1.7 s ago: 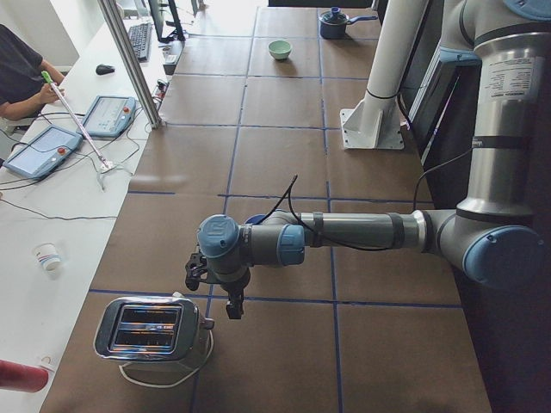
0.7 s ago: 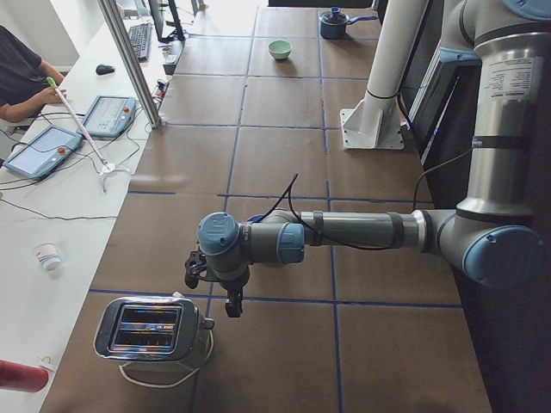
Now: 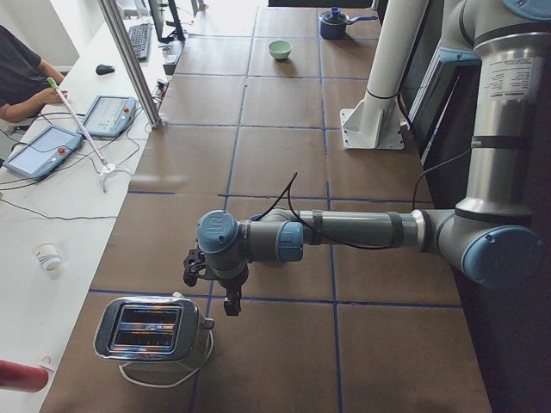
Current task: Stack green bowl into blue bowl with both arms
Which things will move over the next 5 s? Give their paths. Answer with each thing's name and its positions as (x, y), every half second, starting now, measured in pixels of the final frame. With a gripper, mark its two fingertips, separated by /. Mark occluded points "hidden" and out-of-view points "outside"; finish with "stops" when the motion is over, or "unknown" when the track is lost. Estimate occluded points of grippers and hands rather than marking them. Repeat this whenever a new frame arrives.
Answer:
blue bowl: (260, 233) (260, 233) (260, 233) (260, 233) hidden hidden hidden (262, 181) (262, 155) (263, 130) (265, 120)
robot's left gripper: (238, 309)/(242, 277) (228, 282)/(236, 253) (229, 254)/(238, 229) (246, 257)/(250, 232) (253, 265)/(256, 242) (255, 258)/(256, 246) (263, 237)/(263, 236) (259, 198)/(259, 197) (260, 154)/(259, 153) (269, 134)/(269, 134) (270, 130)/(270, 129)

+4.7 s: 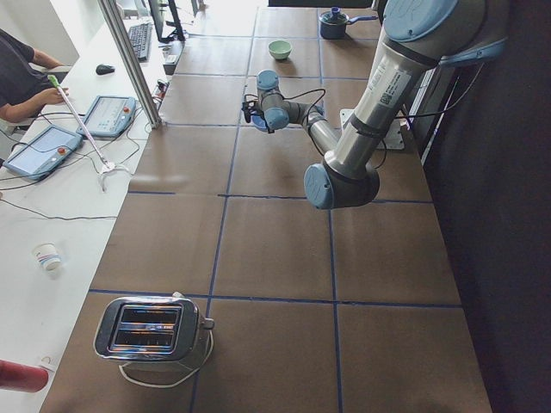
robot's left gripper: (270, 132)/(270, 131) (270, 129)/(270, 128) (272, 132)/(271, 124) (262, 131)/(258, 113) (269, 130)/(266, 111) (272, 137)/(269, 117) (272, 138)/(269, 118) (273, 138)/(270, 118) (273, 137)/(270, 118) (270, 138)/(268, 118) (264, 153)/(267, 134)
robot's right gripper: (272, 2)/outside (272, 2)/outside (272, 2)/outside (271, 2)/outside (273, 12)/(274, 7) (280, 29)/(281, 25) (282, 43)/(283, 38) (284, 49)/(286, 44) (284, 49)/(285, 48) (271, 47)/(272, 47) (255, 62)/(255, 62)

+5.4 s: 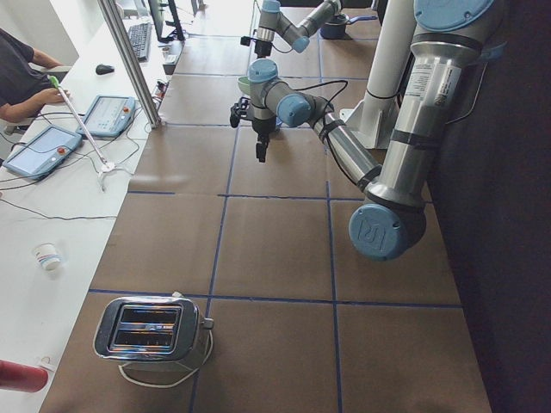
green bowl: (251, 85) hidden hidden hidden hidden (269, 115) stops
robot's left gripper: (263, 162)/(267, 143) (258, 179)/(261, 160) (253, 187)/(256, 168) (252, 190)/(255, 170) (246, 205)/(251, 184) (234, 247)/(242, 222) (236, 290)/(245, 260) (250, 306)/(258, 275) (254, 313)/(262, 282) (252, 310)/(258, 279) (252, 310)/(258, 279)
robot's right gripper: (257, 85)/(258, 85) (269, 99)/(269, 99) (271, 102)/(272, 102) (269, 96)/(273, 93) (261, 77)/(265, 71) (253, 44)/(252, 36) (261, 18)/(258, 11) (270, 10)/(268, 4) (272, 5)/outside (276, 2)/outside (278, 3)/outside

